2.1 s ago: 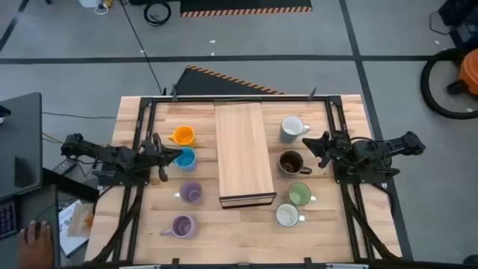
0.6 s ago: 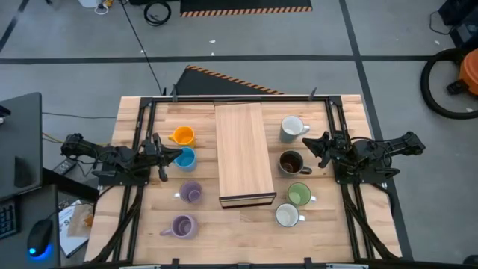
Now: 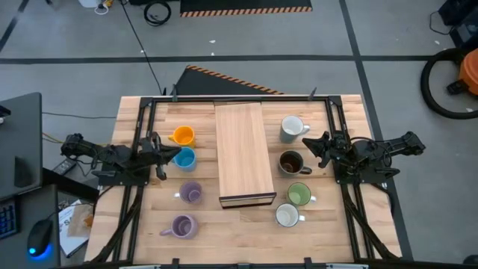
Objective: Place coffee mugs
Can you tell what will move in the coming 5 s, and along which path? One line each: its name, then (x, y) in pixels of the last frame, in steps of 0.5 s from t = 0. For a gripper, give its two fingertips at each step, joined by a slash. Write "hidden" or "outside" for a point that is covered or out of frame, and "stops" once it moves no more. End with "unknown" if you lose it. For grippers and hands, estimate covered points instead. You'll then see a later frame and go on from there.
robot's left gripper: (182, 148)/(182, 149) (172, 139)/(172, 139) (167, 133)/(167, 133) (166, 128)/(166, 128) (157, 117)/(157, 117) (154, 108)/(153, 109) (171, 115)/(171, 116) (191, 121)/(191, 121) (195, 113)/(195, 113) (195, 111)/(195, 111) (193, 108)/(196, 111)
robot's right gripper: (302, 139)/(302, 139) (304, 137)/(304, 137) (311, 130)/(311, 130) (313, 130)/(313, 130) (319, 117)/(319, 117) (314, 115)/(314, 115) (309, 121)/(309, 121) (296, 130)/(296, 129) (292, 132)/(293, 132) (288, 139)/(291, 132) (288, 139)/(290, 131)

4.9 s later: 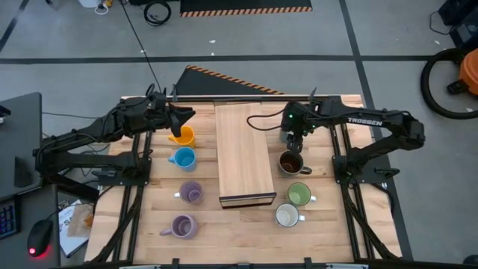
grey-green mug with white interior: (293, 129) (293, 129) (293, 129) (292, 129) (287, 121) (281, 114) (270, 111) (258, 110) stops
robot's right gripper: (287, 140)/(290, 132) (288, 139)/(289, 131) (289, 139)/(289, 134) (291, 139)/(291, 138) (291, 133)/(291, 132) (284, 121)/(284, 120) (268, 117)/(269, 116) (257, 118)/(257, 117) stops

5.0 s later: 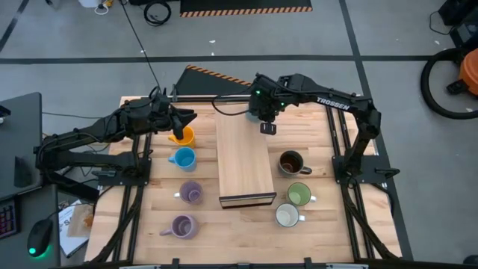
robot's left gripper: (195, 111)/(198, 114) (195, 111)/(198, 114) (195, 111)/(198, 114) (195, 111)/(198, 114) (195, 111)/(198, 114) (195, 111)/(198, 114) (195, 111)/(198, 114) (195, 111)/(198, 114) (195, 112)/(197, 115) (192, 132)/(196, 135) (194, 140)/(198, 143)
robot's right gripper: (259, 118)/(259, 116) (255, 117)/(255, 113) (251, 117)/(251, 113) (250, 115)/(249, 111) (251, 116)/(250, 109) (250, 118)/(249, 110) (248, 116)/(248, 109) (250, 118)/(249, 109) (253, 115)/(253, 104) (260, 101)/(263, 89) (271, 101)/(274, 89)

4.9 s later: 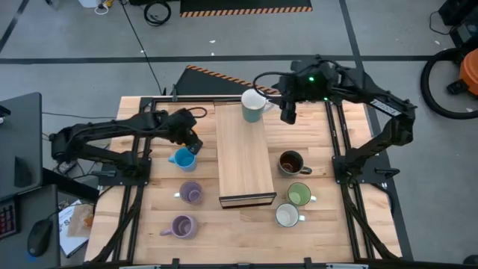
yellow mug: (183, 137) (183, 137) (183, 137) (183, 137) (183, 135) (181, 131) (191, 117) (211, 113) (220, 112) (224, 111) (226, 111)
robot's left gripper: (195, 138)/(199, 141) (191, 135)/(195, 138) (190, 138)/(195, 142) (188, 141)/(194, 146) (192, 141)/(195, 145) (189, 141)/(189, 142) (196, 126)/(196, 127) (213, 116)/(214, 117) (225, 117)/(226, 118) stops
robot's right gripper: (269, 100)/(272, 88) (271, 105)/(274, 93) (271, 111)/(273, 99) stops

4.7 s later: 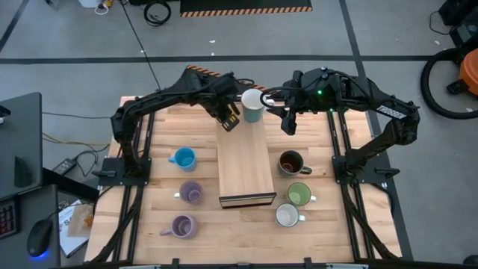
robot's left gripper: (228, 117)/(228, 118) (224, 116)/(225, 117) (225, 117)/(226, 119) (228, 114)/(231, 118) (229, 109)/(232, 112) (233, 104)/(235, 107) (234, 103)/(237, 106) (236, 101)/(239, 104) (235, 103)/(237, 107) (215, 102)/(216, 106) (212, 105)/(213, 109)

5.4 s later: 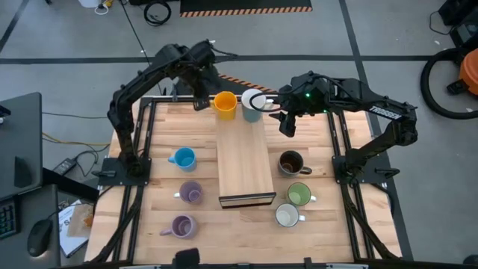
robot's left gripper: (207, 95)/(208, 99) (207, 91)/(209, 95) (207, 98)/(209, 101) (211, 101)/(213, 105) (215, 99)/(217, 102) (209, 89)/(212, 93) (216, 85)/(218, 90) (231, 110)/(232, 116) (225, 122)/(227, 127) (212, 123)/(214, 128) (197, 118)/(198, 122)
robot's right gripper: (270, 115)/(273, 104) (267, 113)/(271, 102) (267, 114)/(271, 102) (267, 114)/(270, 102) (267, 115)/(270, 103) (274, 124)/(277, 113) (278, 136)/(280, 125) (279, 149)/(280, 138) (284, 168)/(285, 157) (286, 174)/(288, 165) (285, 178)/(286, 169)

